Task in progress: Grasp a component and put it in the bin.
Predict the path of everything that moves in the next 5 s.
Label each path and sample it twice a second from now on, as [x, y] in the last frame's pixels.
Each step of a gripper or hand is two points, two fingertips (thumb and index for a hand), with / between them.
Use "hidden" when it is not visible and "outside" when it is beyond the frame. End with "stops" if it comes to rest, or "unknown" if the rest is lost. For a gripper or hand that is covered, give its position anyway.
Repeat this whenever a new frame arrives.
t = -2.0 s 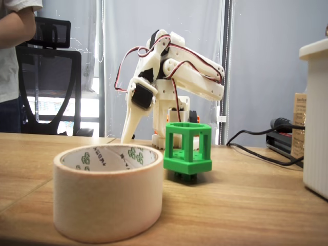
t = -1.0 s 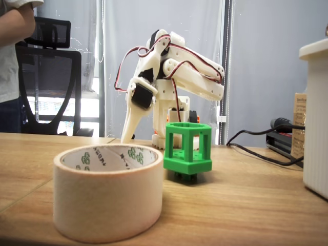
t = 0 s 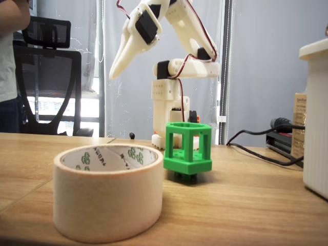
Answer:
green hexagonal plastic component: [188, 152] [188, 152] [188, 152] [188, 152] [188, 152] [188, 152] [188, 152] [188, 152] [187, 152] [186, 152] [182, 144]
white robot gripper: [110, 78]/[112, 79] [114, 85]/[119, 86] [126, 90]/[137, 91] [137, 95]/[154, 96] [144, 102]/[168, 103] [145, 117]/[171, 120] [158, 122]/[185, 125] [162, 132]/[190, 136] [162, 144]/[189, 149] [163, 145]/[175, 147] [163, 130]/[171, 132]

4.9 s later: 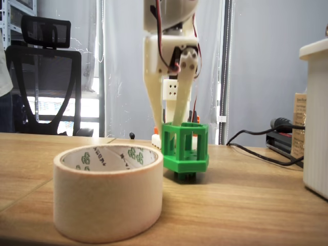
green hexagonal plastic component: [185, 151] [169, 119] [157, 72] [106, 56] [96, 82] [106, 102] [120, 106] [114, 115] [109, 139] [109, 153] [109, 153]
white robot gripper: [163, 139]/[171, 142] [161, 91]/[172, 92] [145, 40]/[156, 43] [104, 22]/[114, 26] [93, 49]/[102, 53] [101, 70]/[110, 74] [115, 71]/[125, 75] [110, 77]/[119, 82] [106, 78]/[118, 79] [106, 77]/[129, 77] outside

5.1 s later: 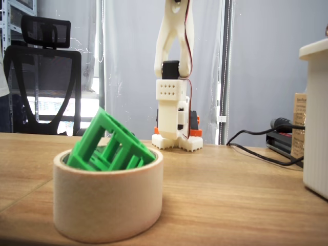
white robot gripper: outside outside [110, 65]/[113, 66] [118, 96]/[121, 98] [124, 133]/[128, 134] [128, 140]/[132, 142] [129, 142]/[134, 144] stops

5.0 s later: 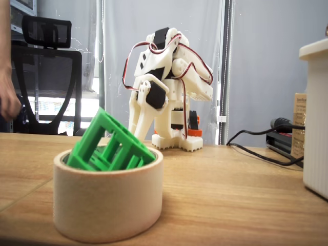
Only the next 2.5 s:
human hand: [7, 120]/[14, 118] [2, 122]/[12, 130] [2, 130]/[10, 132] stops

